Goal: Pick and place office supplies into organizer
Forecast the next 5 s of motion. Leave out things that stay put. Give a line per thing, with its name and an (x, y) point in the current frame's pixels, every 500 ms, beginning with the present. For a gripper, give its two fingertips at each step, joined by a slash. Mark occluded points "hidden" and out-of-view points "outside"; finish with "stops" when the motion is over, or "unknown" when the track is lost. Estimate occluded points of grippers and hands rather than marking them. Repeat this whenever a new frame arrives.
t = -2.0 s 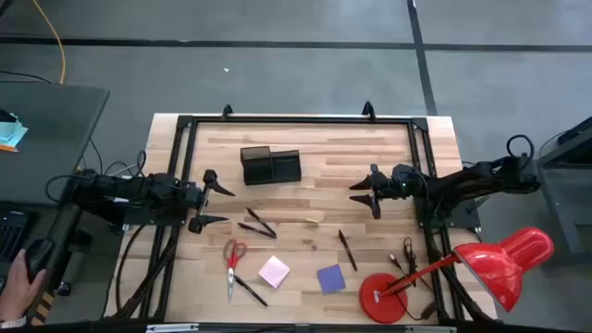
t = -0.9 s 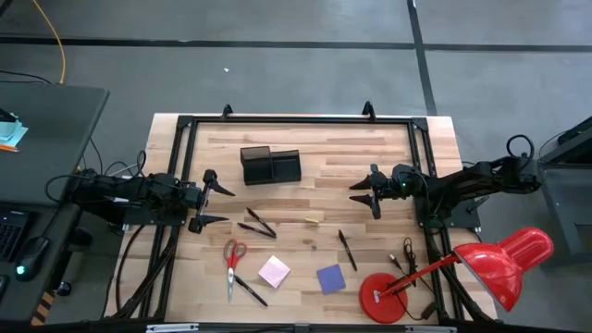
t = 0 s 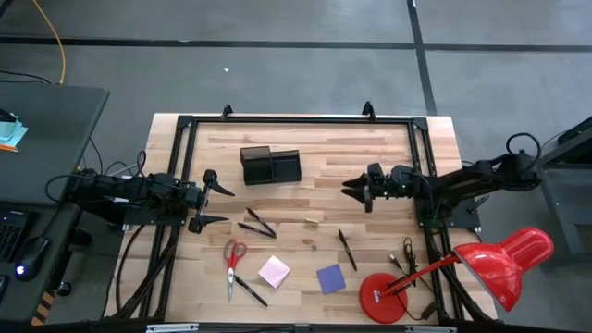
small yellow eraser: (312, 221) (312, 221) hidden hidden hidden hidden hidden hidden hidden (294, 206) (287, 194)
robot's right gripper: (341, 191)/(342, 185) (317, 205)/(320, 196) (293, 221)/(294, 212) (303, 226)/(304, 217) (310, 223)/(312, 215) (311, 223)/(313, 215) (311, 225)/(313, 217) (313, 223)/(315, 219) (309, 222)/(310, 220) (296, 210)/(296, 209) (287, 194)/(288, 193)

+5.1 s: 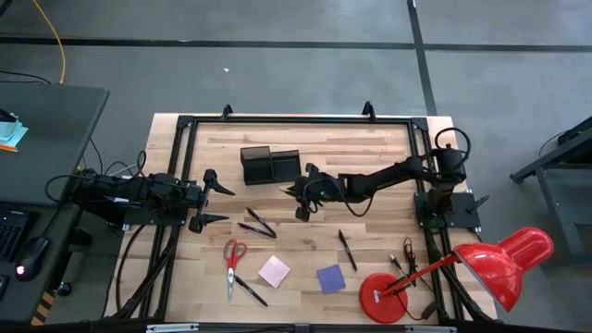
small yellow eraser: (285, 191) hidden hidden hidden hidden hidden hidden (260, 181) stops
robot's right gripper: (286, 193)/(286, 192) (272, 184)/(272, 184) (261, 177)/(262, 176) (261, 179)/(262, 176) (260, 182)/(262, 172) (260, 179)/(263, 170) (280, 200)/(282, 192) (290, 245)/(294, 231) (281, 298)/(283, 280) (297, 286)/(299, 269) (317, 249)/(324, 236)

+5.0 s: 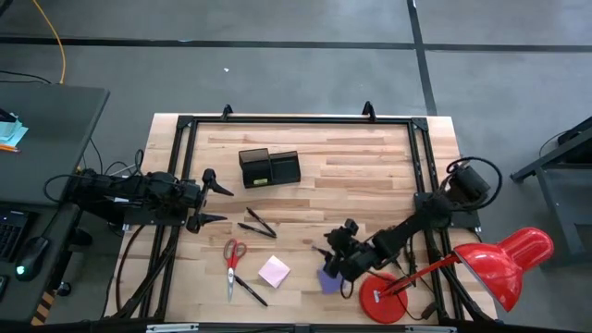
small metal clip: (314, 247) (314, 247) (314, 247) (314, 247) (314, 247) (314, 247) (314, 247) (313, 247) (310, 245) (297, 232) (283, 216)
robot's right gripper: (317, 249)/(324, 236) (317, 246)/(324, 234) (315, 252)/(320, 238) (313, 252)/(318, 239) (313, 250)/(317, 240) (313, 250)/(315, 242) (312, 249)/(314, 244) (313, 248)/(313, 247) (310, 246)/(310, 246) (297, 232)/(297, 232) (281, 216)/(281, 216)

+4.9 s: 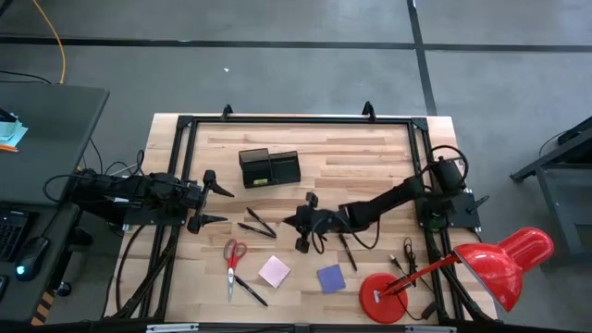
small metal clip: (284, 220) (278, 198) hidden hidden hidden hidden hidden hidden hidden hidden hidden
robot's right gripper: (284, 220)/(284, 220) (277, 198)/(277, 198) (275, 183)/(275, 183) (259, 179)/(259, 179) (255, 176)/(255, 176) (255, 176)/(257, 173) (255, 179)/(258, 173) (266, 216)/(268, 209) (301, 231)/(305, 225) (312, 262)/(317, 255) (311, 262)/(316, 256)

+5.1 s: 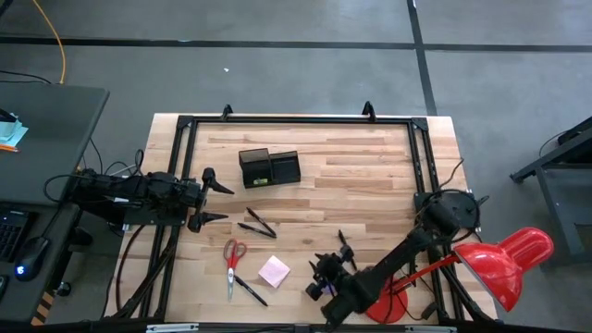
black pen: (348, 250) (348, 250) (348, 250) (348, 250) (347, 250) (347, 250) (346, 250) (335, 240) (323, 230) (307, 218) (295, 210)
robot's right gripper: (309, 260)/(314, 254) (325, 247)/(330, 241) (332, 240)/(337, 236) (338, 242)/(343, 237) (337, 247)/(342, 242) (341, 245)/(344, 243) (341, 241)/(342, 240) (333, 233)/(334, 232) (315, 222)/(316, 221) (298, 211)/(299, 210) (285, 205)/(285, 203)

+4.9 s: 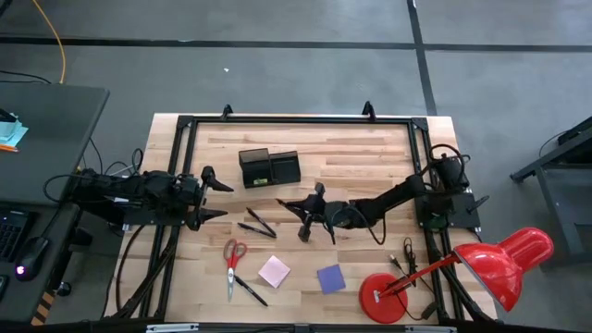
black pen: (295, 211) (292, 209) (290, 208) (290, 209) (290, 210) (290, 211) (290, 211) (290, 211) (289, 210) (288, 206) (279, 195)
robot's left gripper: (234, 191)/(229, 212) (238, 188)/(234, 208) (247, 187)/(245, 208) (263, 190)/(263, 211) (276, 192)/(276, 213) (278, 192)/(278, 213) (278, 197)/(278, 208) (278, 201)/(278, 204) (278, 202)/(278, 204) (277, 200)/(277, 201) (275, 193)/(275, 194)

